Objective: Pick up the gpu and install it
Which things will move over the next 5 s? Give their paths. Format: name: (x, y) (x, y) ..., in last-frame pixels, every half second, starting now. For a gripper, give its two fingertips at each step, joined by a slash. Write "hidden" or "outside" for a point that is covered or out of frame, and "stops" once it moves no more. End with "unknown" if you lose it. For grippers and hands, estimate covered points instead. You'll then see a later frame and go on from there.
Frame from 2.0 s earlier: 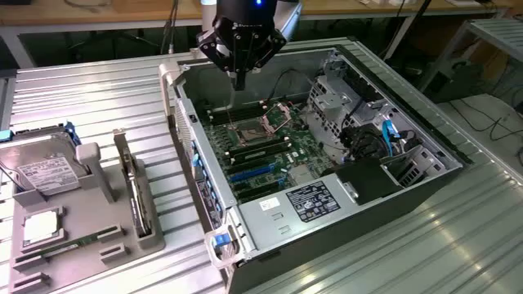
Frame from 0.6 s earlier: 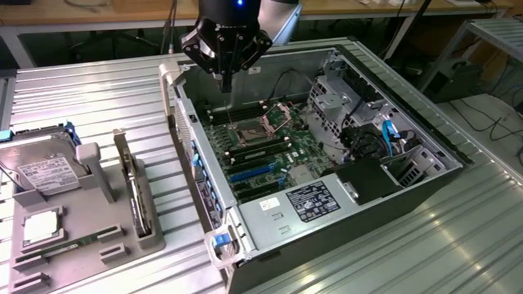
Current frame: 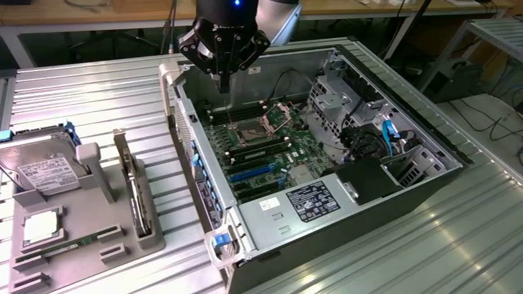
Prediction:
gripper: (224, 89)/(223, 89) (222, 89)/(221, 89) (219, 90)/(219, 90) (217, 90)/(217, 90) (215, 91)/(215, 91) (214, 91)/(213, 91) (212, 91)/(211, 91) (210, 92)/(210, 92) (208, 92)/(208, 92) stops

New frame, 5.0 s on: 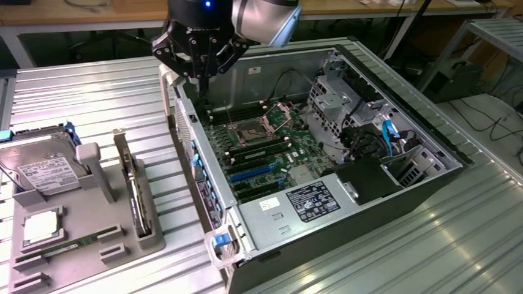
gripper: (204, 93)/(204, 93) (202, 93)/(201, 93) (200, 94)/(199, 94) (197, 94)/(197, 94) (195, 94)/(195, 94) (193, 95)/(193, 95) (191, 95)/(191, 95) (188, 96)/(188, 96) stops

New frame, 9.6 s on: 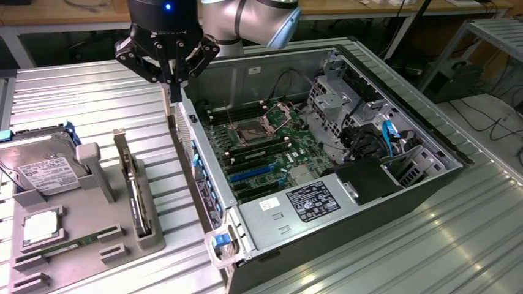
gripper: (176, 98)/(176, 98) (177, 98)/(177, 98) (174, 98)/(174, 98) (170, 99)/(170, 99) (165, 100)/(165, 100) (161, 101)/(161, 101) (157, 101)/(157, 101) (153, 102)/(152, 102) (149, 103)/(148, 103) stops

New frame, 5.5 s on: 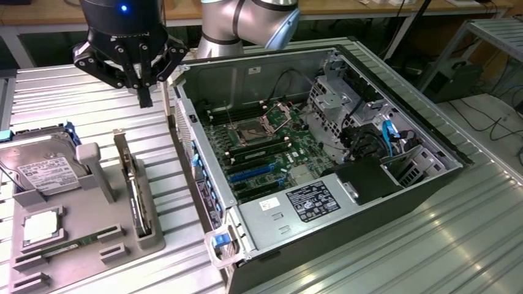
gripper: (147, 103)/(146, 103) (146, 103)/(146, 103) (145, 103)/(144, 103) (145, 103)/(144, 103) (147, 103)/(147, 103) (149, 102)/(149, 102) (151, 102)/(151, 102) (153, 101)/(153, 101) stops

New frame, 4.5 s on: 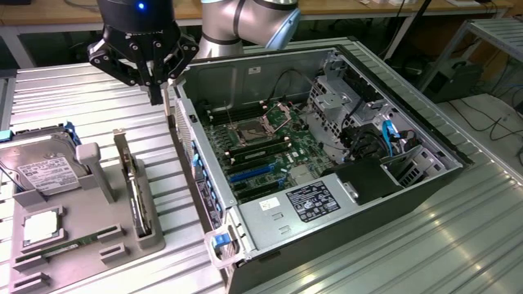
gripper: (157, 100)/(157, 100) (157, 100)/(157, 100) (156, 101)/(155, 101) (154, 101)/(154, 101) (153, 101)/(152, 101) (151, 101)/(150, 101) (149, 102)/(149, 102) (148, 102)/(147, 102) (146, 102)/(146, 102) (144, 103)/(143, 103) (141, 103)/(141, 103)

